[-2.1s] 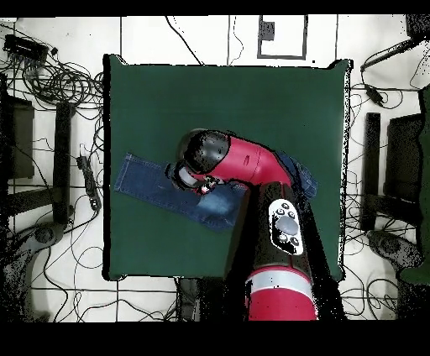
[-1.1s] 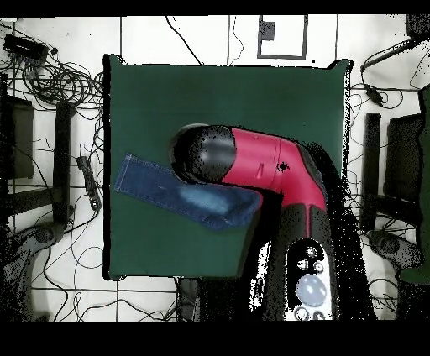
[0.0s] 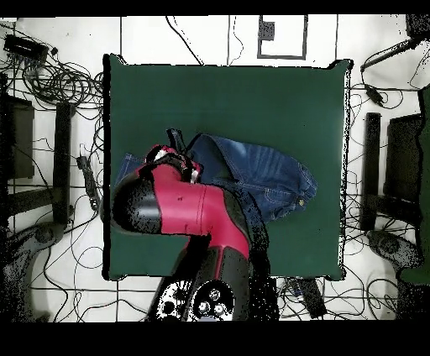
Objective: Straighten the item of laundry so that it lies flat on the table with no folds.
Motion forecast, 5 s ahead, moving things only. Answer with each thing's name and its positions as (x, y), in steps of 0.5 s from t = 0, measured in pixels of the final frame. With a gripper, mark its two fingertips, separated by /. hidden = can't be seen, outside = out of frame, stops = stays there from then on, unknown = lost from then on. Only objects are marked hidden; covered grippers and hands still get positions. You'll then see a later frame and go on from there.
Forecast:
blue jeans: (222, 179) (223, 179) (224, 179) (222, 181) (219, 184) (217, 186) (213, 186) (208, 185) (206, 183) (208, 176) (210, 168)
gripper: (190, 154)/(190, 154) (209, 145)/(209, 145) (214, 150)/(214, 150) (198, 163)/(198, 163) (173, 180)/(173, 180) (166, 190)/(166, 190) (149, 189)/(149, 189) (130, 190)/(130, 190) (132, 186)/(132, 186) (177, 135)/(177, 135) (200, 111)/(200, 111)

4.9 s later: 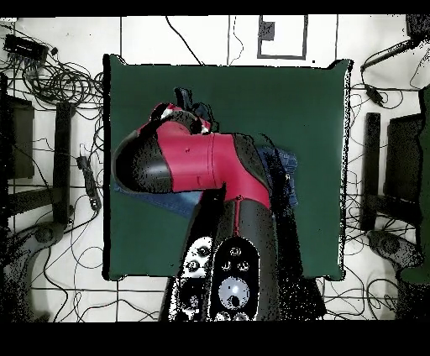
blue jeans: (210, 169) (212, 160) (214, 155) (216, 155) (216, 157) (214, 156) (211, 155) (209, 154) (206, 153) (205, 151) (203, 150)
gripper: (199, 111)/(199, 111) (198, 83)/(198, 83) (212, 98)/(212, 98) (258, 138)/(258, 138) (231, 156)/(231, 156) (200, 164)/(200, 164) (182, 160)/(182, 160) (169, 156)/(169, 156) (158, 151)/(158, 151) (156, 141)/(156, 141) (154, 134)/(154, 134)

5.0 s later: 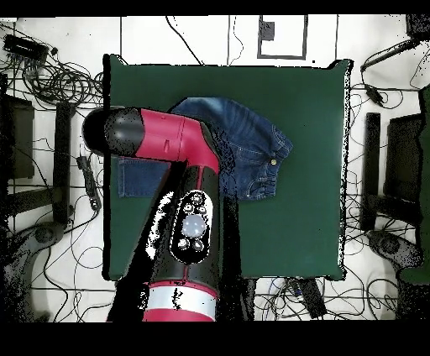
gripper: (154, 134)/(154, 134) (151, 129)/(151, 129) (150, 120)/(150, 120) (148, 106)/(158, 117) (148, 105)/(158, 116) (151, 109)/(161, 122) (189, 123)/(199, 139) (225, 137)/(233, 152) (213, 142)/(223, 155) (207, 144)/(217, 157) (222, 153)/(231, 165)

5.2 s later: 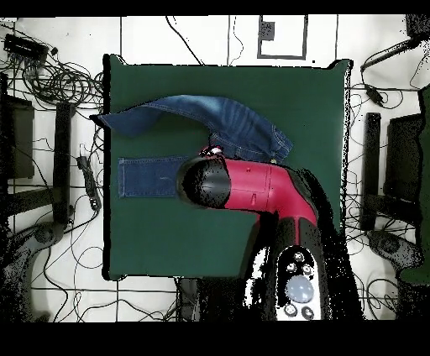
gripper: (226, 159)/(235, 171) (225, 168)/(235, 179) (221, 173)/(230, 183) (220, 176)/(230, 185) (228, 185)/(234, 191) (233, 191)/(233, 191) (233, 184)/(233, 184) (233, 179)/(233, 179) (238, 177)/(238, 177) (245, 175)/(245, 175) (239, 172)/(239, 172)

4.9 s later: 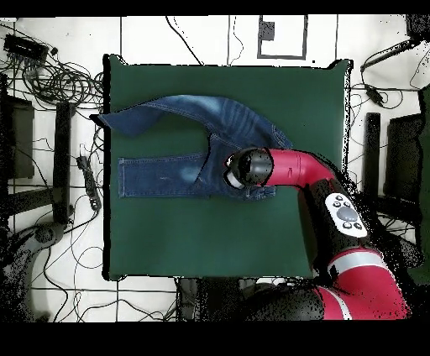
gripper: (240, 172)/(240, 172) (237, 172)/(237, 172) (246, 178)/(246, 178) (248, 181)/(248, 181) (248, 182)/(248, 182) (250, 181)/(250, 181) (275, 185)/(275, 185) (295, 184)/(295, 184) (278, 180)/(278, 180) (261, 179)/(261, 179) (242, 180)/(242, 180)

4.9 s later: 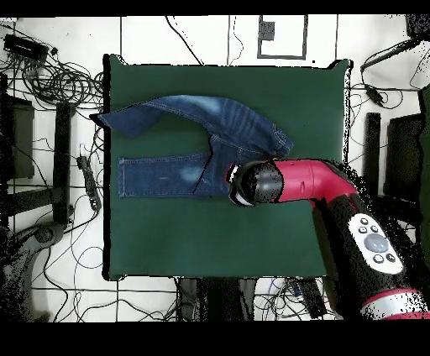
blue jeans: (202, 148) (202, 148) (202, 148) (202, 148) (203, 149) (206, 151) (207, 151) (210, 153) stops
gripper: (245, 179)/(245, 179) (232, 183)/(232, 183) (227, 181)/(227, 181) (228, 178)/(228, 178) (242, 175)/(242, 175) (257, 176)/(257, 176) (258, 176)/(258, 176) (275, 175)/(275, 175) (301, 180)/(301, 180) (293, 178)/(293, 178) (277, 174)/(277, 174)

